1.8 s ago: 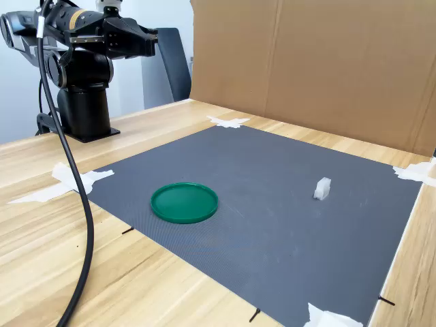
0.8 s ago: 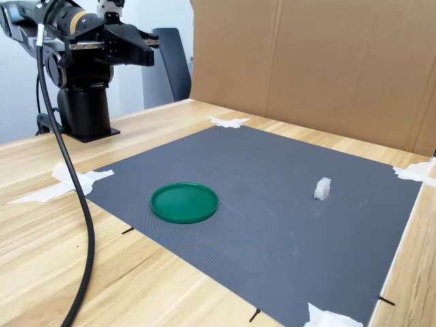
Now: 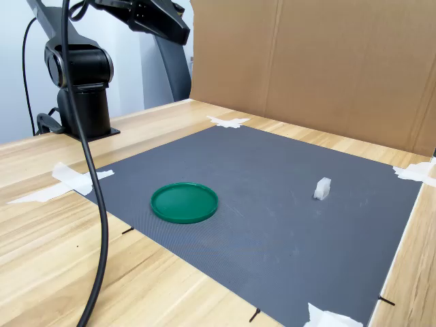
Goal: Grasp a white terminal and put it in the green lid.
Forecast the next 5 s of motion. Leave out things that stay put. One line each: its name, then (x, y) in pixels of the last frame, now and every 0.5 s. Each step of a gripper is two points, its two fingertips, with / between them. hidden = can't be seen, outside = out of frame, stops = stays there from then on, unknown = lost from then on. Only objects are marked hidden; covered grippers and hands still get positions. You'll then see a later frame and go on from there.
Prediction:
black robot gripper: (186, 37)/(183, 15) (238, 30)/(239, 24) (264, 22)/(265, 19) (289, 35)/(288, 32) (323, 58)/(321, 56) (353, 68)/(349, 67) (361, 83)/(355, 81) (369, 106)/(340, 102) (355, 131)/(312, 123) (343, 166)/(308, 150) (339, 185)/(304, 169)

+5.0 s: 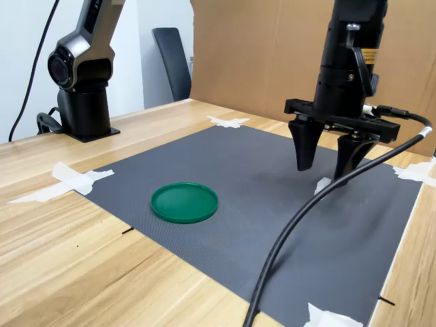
white terminal: (322, 189) (322, 189) (322, 189) (318, 188) (316, 164) (290, 148) (221, 164) (178, 180) (176, 190) stops
black robot gripper: (339, 185)/(304, 169) (344, 187)/(306, 172) (338, 196)/(305, 183) (327, 198)/(307, 190) (322, 172)/(311, 168) (295, 155)/(286, 151) (221, 173)/(219, 169) (176, 188)/(179, 184) (182, 193)/(184, 185) (220, 139)/(218, 127) outside

